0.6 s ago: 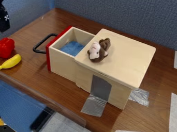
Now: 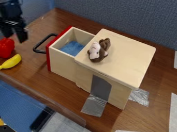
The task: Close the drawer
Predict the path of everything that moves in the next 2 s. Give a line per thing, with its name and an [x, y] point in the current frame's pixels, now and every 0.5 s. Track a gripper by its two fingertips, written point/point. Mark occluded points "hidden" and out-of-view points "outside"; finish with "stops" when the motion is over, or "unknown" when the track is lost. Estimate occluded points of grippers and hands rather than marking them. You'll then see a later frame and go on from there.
wooden drawer with red front and black handle: [70, 53] [71, 54] [79, 58] [87, 61] [94, 65]
black robot gripper: [8, 37]/[24, 42] [28, 39]/[42, 45] [39, 43]/[50, 48] [50, 48]/[58, 51] [61, 52]/[66, 54]

